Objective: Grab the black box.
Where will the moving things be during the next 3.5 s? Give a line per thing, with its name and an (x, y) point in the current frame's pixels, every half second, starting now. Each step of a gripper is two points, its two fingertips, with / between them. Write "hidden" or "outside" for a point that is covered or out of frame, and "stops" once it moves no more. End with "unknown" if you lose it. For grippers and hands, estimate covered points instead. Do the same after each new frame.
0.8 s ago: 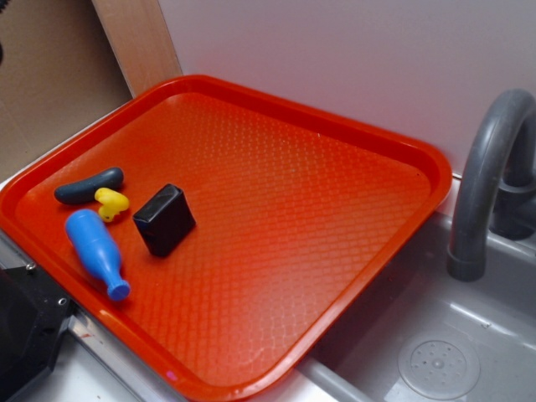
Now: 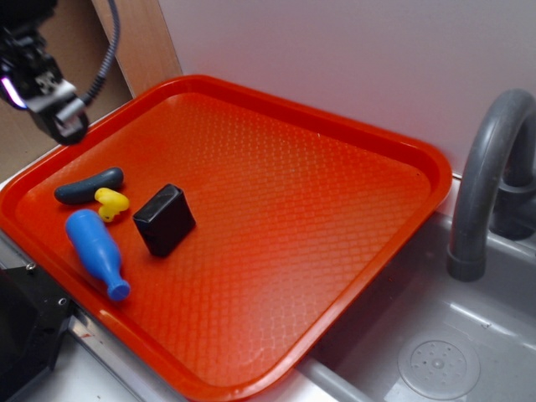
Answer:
black box: (164, 220) (164, 220) (164, 220) (164, 220) (164, 220) (167, 219) (163, 183) (137, 57)
robot's right gripper: (33, 101)/(70, 125) (97, 150)/(135, 174) (84, 200)/(120, 227) (93, 214)/(131, 244) (110, 222)/(146, 250) (157, 225)/(195, 251) (171, 206)/(196, 221) (153, 70)/(174, 81)

